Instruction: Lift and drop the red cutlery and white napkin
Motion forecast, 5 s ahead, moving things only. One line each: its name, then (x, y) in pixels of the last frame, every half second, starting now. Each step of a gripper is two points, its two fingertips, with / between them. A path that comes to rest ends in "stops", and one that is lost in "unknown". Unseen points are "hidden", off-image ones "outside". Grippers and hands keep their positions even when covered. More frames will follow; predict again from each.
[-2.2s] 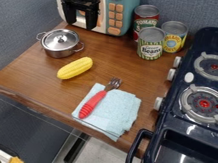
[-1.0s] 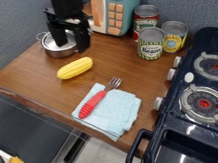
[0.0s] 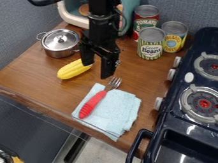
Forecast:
red-handled fork: (99, 97) (99, 97) (99, 97) (99, 97) (99, 97) (99, 96) (99, 96) (98, 76) (94, 55) (94, 53) (93, 41)
pale blue-white napkin: (108, 110) (108, 110) (108, 110) (108, 110) (107, 110) (107, 110) (107, 110) (101, 95) (92, 77) (89, 75) (82, 62)
black robot gripper: (88, 64)/(107, 77) (78, 72)/(96, 85) (79, 89)/(95, 103) (79, 91)/(95, 105) (80, 95)/(95, 107) (84, 99)/(95, 107) (84, 100)/(95, 107) (82, 82)/(93, 88) (79, 61)/(90, 66) (78, 60)/(90, 64) (77, 47)/(89, 51)

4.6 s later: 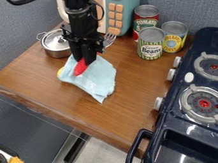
red-handled fork: (94, 53) (92, 38) (89, 24) (87, 15) (113, 47) (118, 59) (109, 63) (108, 83) (107, 89) stops
pale blue-white napkin: (90, 75) (82, 59) (82, 45) (81, 35) (105, 70) (106, 83) (102, 87) (98, 90) stops
black robot gripper: (78, 60)/(90, 64) (76, 44)/(88, 48) (74, 29)/(86, 32) (73, 20)/(85, 23) (98, 49)/(110, 55) (100, 63)/(112, 67) (93, 66)/(104, 70) (86, 63)/(102, 69) (82, 55)/(102, 63) (79, 50)/(98, 59) (76, 49)/(96, 57)

